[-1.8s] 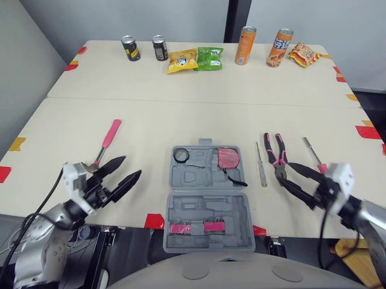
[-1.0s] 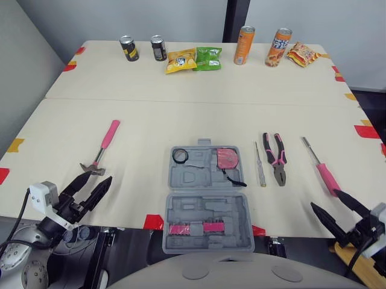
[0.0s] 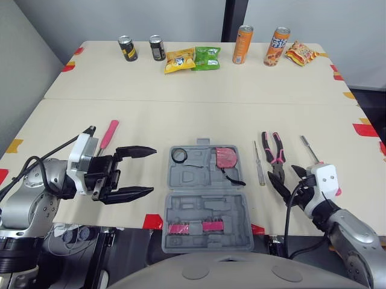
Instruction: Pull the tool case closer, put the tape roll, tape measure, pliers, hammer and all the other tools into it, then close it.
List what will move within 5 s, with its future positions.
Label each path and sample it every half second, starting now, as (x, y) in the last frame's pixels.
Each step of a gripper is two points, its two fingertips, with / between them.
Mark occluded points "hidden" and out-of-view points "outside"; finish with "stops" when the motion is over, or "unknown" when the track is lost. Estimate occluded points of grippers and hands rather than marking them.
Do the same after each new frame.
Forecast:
pink and black pliers: (276, 158) (278, 151) (280, 144) (282, 137) (242, 157) (219, 167) (208, 170) (200, 171) (195, 173) (194, 175) (192, 176)
clear tester screwdriver: (261, 166) (257, 165) (254, 164) (251, 163) stops
left gripper: (157, 151)/(154, 189) (160, 149)/(159, 186) (164, 146)/(163, 184) (168, 144)/(168, 181) (141, 143)/(139, 177) (131, 144)/(128, 178) (131, 147)/(129, 181) (132, 149)/(130, 183) (131, 154)/(129, 187) stops
right gripper: (268, 172)/(291, 165) (273, 165)/(292, 159) (278, 159)/(292, 154) (283, 152)/(293, 148) (256, 167)/(259, 155) (236, 173)/(236, 161) (220, 173)/(220, 165) (210, 173)/(210, 167) (205, 177)/(206, 167) (200, 181)/(202, 163) (194, 178)/(195, 167)

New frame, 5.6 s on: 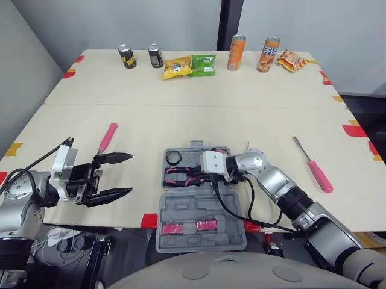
grey tool case: (200, 198) (202, 198) (203, 199) (203, 199) (203, 199) (203, 198) (204, 197) (202, 190) (201, 182) (200, 175) (201, 165)
pink and black pliers: (191, 177) (192, 177) (194, 178) (194, 178) (194, 178) (194, 177) (194, 175) (194, 169) (194, 162) (194, 156) (194, 148)
black tape roll: (173, 158) (175, 157) (176, 157) (176, 157) (176, 157) (176, 156) (176, 155) (177, 149) (177, 143) (177, 138) (177, 131)
pink tape measure: (220, 158) (222, 158) (223, 158) (223, 158) (223, 158) (223, 158) (223, 157) (223, 152) (222, 147) (221, 141) (220, 133)
left gripper: (133, 156)/(133, 188) (134, 154)/(138, 182) (128, 158)/(136, 180) (112, 168)/(125, 186) (122, 174)/(132, 185) (148, 181)/(150, 187) (158, 194)/(159, 196) (162, 185)/(161, 188) (166, 176)/(164, 180) (170, 167)/(166, 172) (172, 160)/(168, 164)
right gripper: (186, 175)/(186, 172) (198, 161)/(199, 159) (221, 162)/(225, 156) (259, 182)/(273, 168) (271, 190)/(283, 175) (254, 188)/(257, 179) (245, 190)/(247, 187) (241, 183)/(242, 181) (236, 177)/(237, 175) (231, 170)/(232, 169) (229, 160)/(230, 158)

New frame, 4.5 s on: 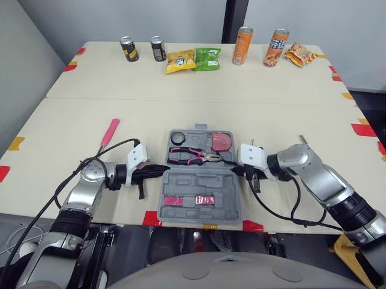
grey tool case: (200, 175) (201, 165) (201, 160) (204, 163) (206, 166) (207, 167) (206, 168) stops
pink and black pliers: (194, 156) (194, 148) (194, 143) (197, 146) (200, 148) (201, 149) (200, 149) (198, 149) stops
black tape roll: (177, 138) (177, 131) (178, 126) (181, 128) (184, 130) (185, 131) (184, 131) (181, 131) stops
pink tape measure: (221, 141) (220, 133) (220, 129) (223, 132) (227, 134) (228, 135) (227, 135) (225, 135) stops
left gripper: (170, 167)/(166, 172) (172, 160)/(168, 164) (173, 154)/(168, 158) (175, 156)/(170, 160) (178, 158)/(172, 162) (177, 159)/(172, 163) (164, 146)/(162, 149) (135, 134)/(139, 137) (107, 158)/(119, 161) (78, 181)/(100, 184) (126, 154)/(138, 173)
right gripper: (231, 170)/(232, 169) (229, 160)/(230, 158) (229, 155)/(230, 153) (232, 158)/(234, 156) (236, 161)/(237, 159) (239, 164)/(240, 162) (244, 153)/(245, 151) (257, 142)/(262, 139) (283, 165)/(296, 156) (308, 187)/(331, 173) (276, 169)/(292, 149)

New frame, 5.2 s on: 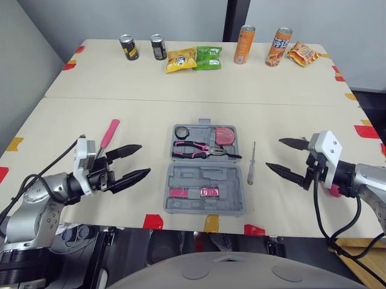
clear tester screwdriver: (252, 163) (252, 163) (252, 163) (255, 166) (262, 174) (270, 183) (275, 188) (275, 188) (275, 190) (274, 184) (273, 167)
left gripper: (142, 146)/(151, 169) (159, 148)/(164, 181) (162, 151)/(163, 188) (162, 149)/(163, 187) (167, 151)/(168, 190) (172, 153)/(172, 193) (169, 156)/(168, 196) (159, 161)/(156, 200) (162, 164)/(161, 204) (161, 162)/(161, 202) (159, 157)/(160, 195)
right gripper: (265, 163)/(279, 140) (253, 160)/(273, 151) (245, 162)/(260, 158) (251, 165)/(258, 161) (258, 170)/(270, 163) (266, 176)/(282, 164) (279, 183)/(283, 163) (293, 189)/(267, 167) (286, 192)/(264, 184) (275, 184)/(272, 181) (272, 171)/(273, 167)

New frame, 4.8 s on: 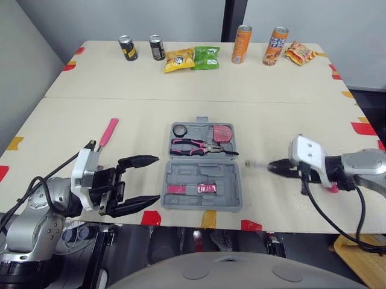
clear tester screwdriver: (270, 167) (279, 168) (273, 178) (272, 179) (263, 172) (252, 162) (241, 152) (203, 155) (195, 166) (195, 169) (195, 169)
left gripper: (159, 158)/(160, 196) (158, 155)/(159, 191) (160, 158)/(155, 197) (162, 157)/(156, 196) (158, 155)/(154, 194) (154, 154)/(150, 191) (149, 152)/(147, 188) (129, 157)/(129, 191) (122, 160)/(122, 191) stops
right gripper: (268, 169)/(268, 164) (279, 175)/(283, 172) (271, 185)/(275, 180) (262, 188)/(277, 181) (253, 179)/(266, 172) (245, 167)/(253, 160) (236, 155)/(239, 148) (200, 157)/(201, 153) (189, 166)/(189, 162) (183, 169)/(183, 166) (176, 170)/(177, 167)

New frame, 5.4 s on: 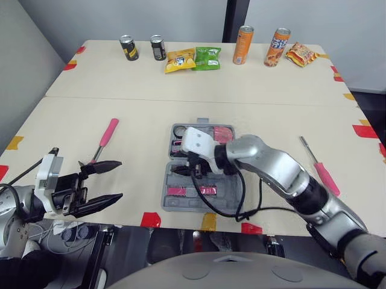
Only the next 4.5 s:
left gripper: (122, 163)/(123, 194) (130, 156)/(131, 187) (133, 155)/(134, 186) (134, 157)/(134, 188) (133, 159)/(134, 190) (136, 161)/(140, 189) (107, 141)/(122, 152) (80, 175)/(99, 182) (85, 164)/(106, 170) (82, 150)/(106, 153)
right gripper: (171, 171)/(172, 169) (180, 167)/(181, 165) (185, 166)/(186, 164) (188, 167)/(188, 165) (189, 169)/(190, 166) (188, 170)/(189, 167) (232, 154)/(234, 152) (284, 206)/(300, 191) (283, 196)/(300, 175) (243, 182)/(248, 145)

